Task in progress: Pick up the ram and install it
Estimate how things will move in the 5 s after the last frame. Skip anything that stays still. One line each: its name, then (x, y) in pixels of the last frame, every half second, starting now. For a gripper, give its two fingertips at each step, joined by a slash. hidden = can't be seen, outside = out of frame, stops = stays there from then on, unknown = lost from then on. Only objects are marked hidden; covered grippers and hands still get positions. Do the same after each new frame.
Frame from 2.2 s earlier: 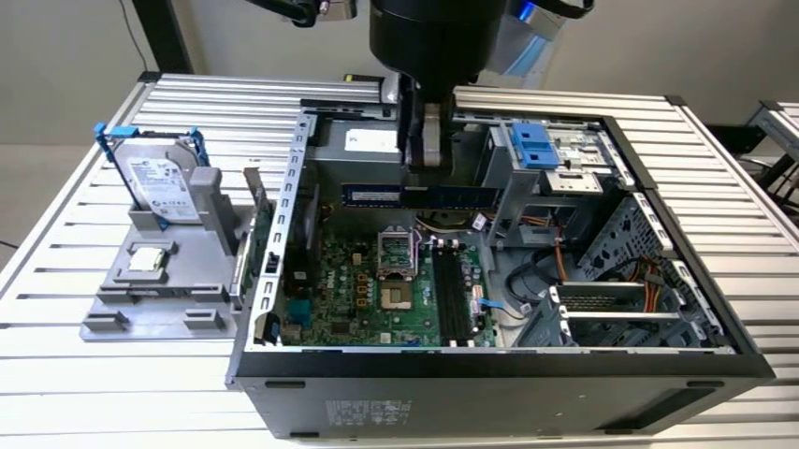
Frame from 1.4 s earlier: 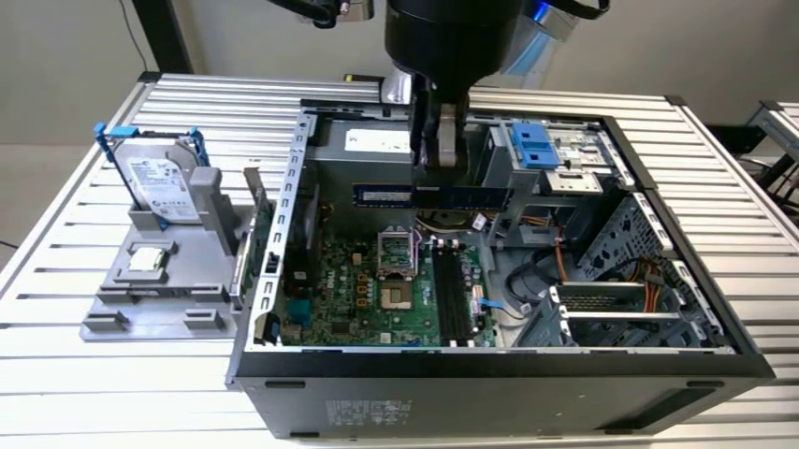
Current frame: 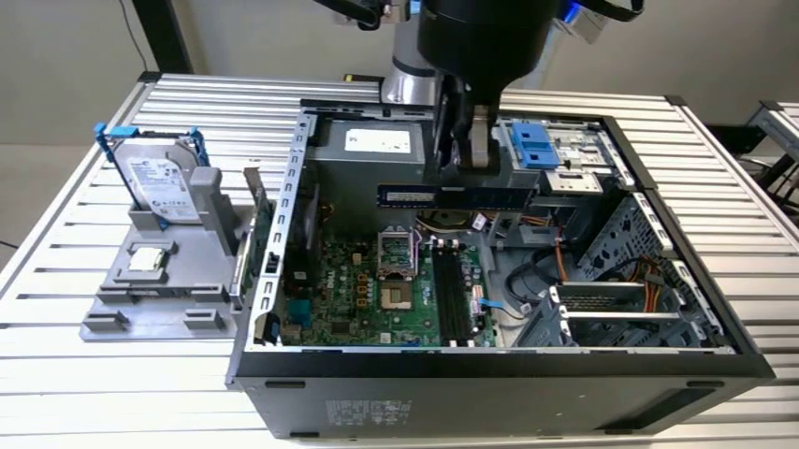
blue RAM stick: (456, 197) (463, 198) (474, 198) (488, 198) (504, 198) (503, 195) (502, 192) (500, 184) (498, 174) (495, 165) (492, 157)
black two-finger gripper: (451, 197)/(449, 191) (459, 198)/(458, 192) (469, 198)/(468, 192) (483, 198)/(482, 192) (499, 198)/(498, 192) (498, 195)/(497, 189) (497, 192)/(496, 185) (495, 184)/(494, 177) (493, 174)/(491, 168) (490, 165)/(489, 159) (487, 157)/(486, 151)

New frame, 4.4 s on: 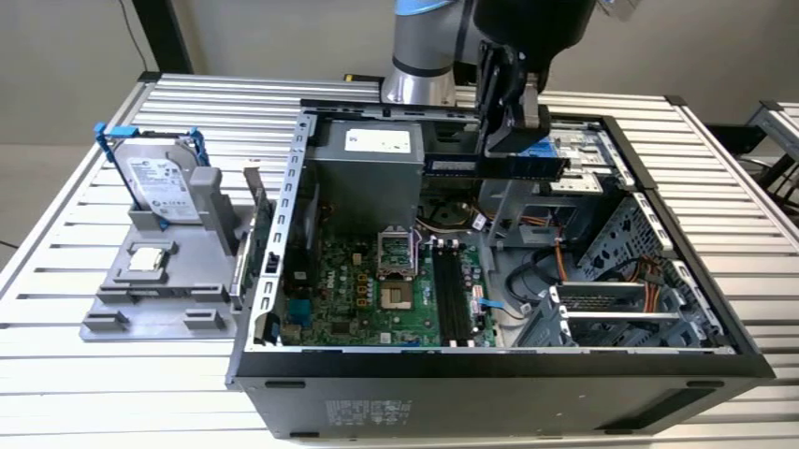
blue RAM stick: (496, 167) (493, 158) (491, 152) (490, 148) stops
black two-finger gripper: (491, 167)/(489, 161) (488, 158)/(487, 152) (486, 151)/(485, 145) (484, 147)/(483, 141) stops

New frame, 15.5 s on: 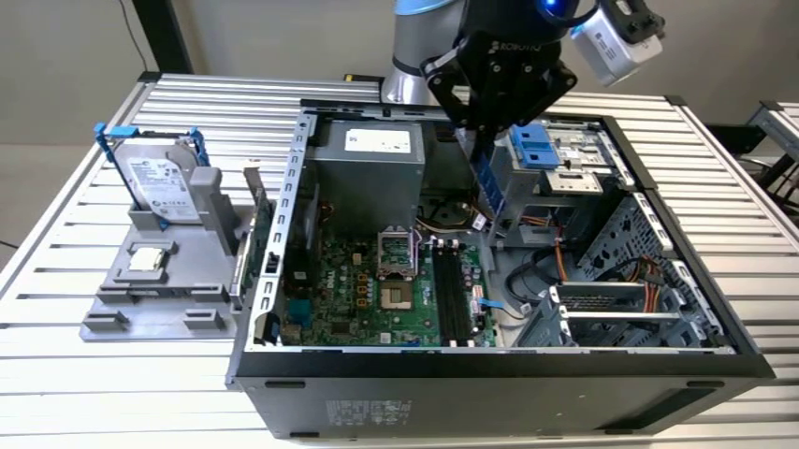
blue RAM stick: (478, 162) (478, 164) (478, 165) (478, 166) (481, 167) (484, 169) (487, 170) stops
black two-finger gripper: (473, 153)/(481, 152) (474, 155)/(482, 154) (474, 156)/(482, 155) (474, 157)/(482, 156) (478, 159)/(485, 157) (481, 160)/(489, 159) (484, 162)/(492, 160) stops

